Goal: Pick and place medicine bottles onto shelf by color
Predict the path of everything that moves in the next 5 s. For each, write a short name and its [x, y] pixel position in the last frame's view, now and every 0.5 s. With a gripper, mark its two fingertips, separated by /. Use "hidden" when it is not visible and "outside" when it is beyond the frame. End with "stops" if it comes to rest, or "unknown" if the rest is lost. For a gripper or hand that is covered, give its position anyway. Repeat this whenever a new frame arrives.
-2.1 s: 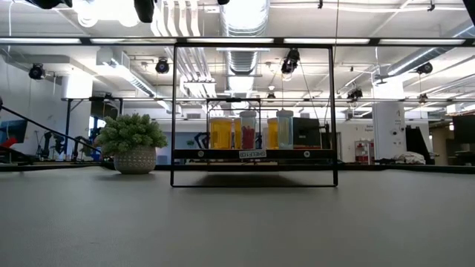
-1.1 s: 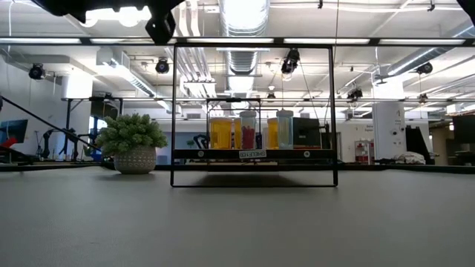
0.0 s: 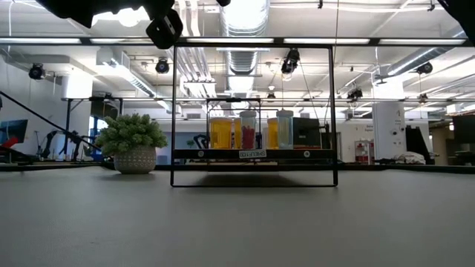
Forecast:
clear bottle with red pills: hidden hidden hidden hidden hidden [231, 36] [222, 67] [213, 101] [212, 106] [216, 112] [217, 110]
robot's right gripper: outside outside outside outside outside [227, 0]/[225, 10] [216, 53]/[216, 61] [207, 86]/[210, 92] [204, 94]/[212, 100] [220, 106]/[230, 111] [213, 105]/[222, 108]

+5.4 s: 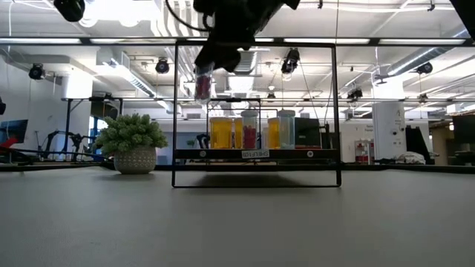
clear bottle with red pills: [203, 84] [209, 95] [213, 117] [214, 130] stops
robot's left gripper: outside outside outside outside outside outside outside outside [118, 9]/outside [124, 38]/[118, 21] [125, 48]/[123, 32]
robot's right gripper: [198, 69]/[198, 76] [211, 71]/[204, 76] [213, 108]/[205, 109] [214, 119]/[206, 119] [213, 117]/[204, 117] [216, 94]/[204, 96] [235, 57]/[228, 60] [276, 19]/[273, 27] [310, 38]/[310, 47] [324, 74]/[326, 83] [333, 94]/[335, 103]

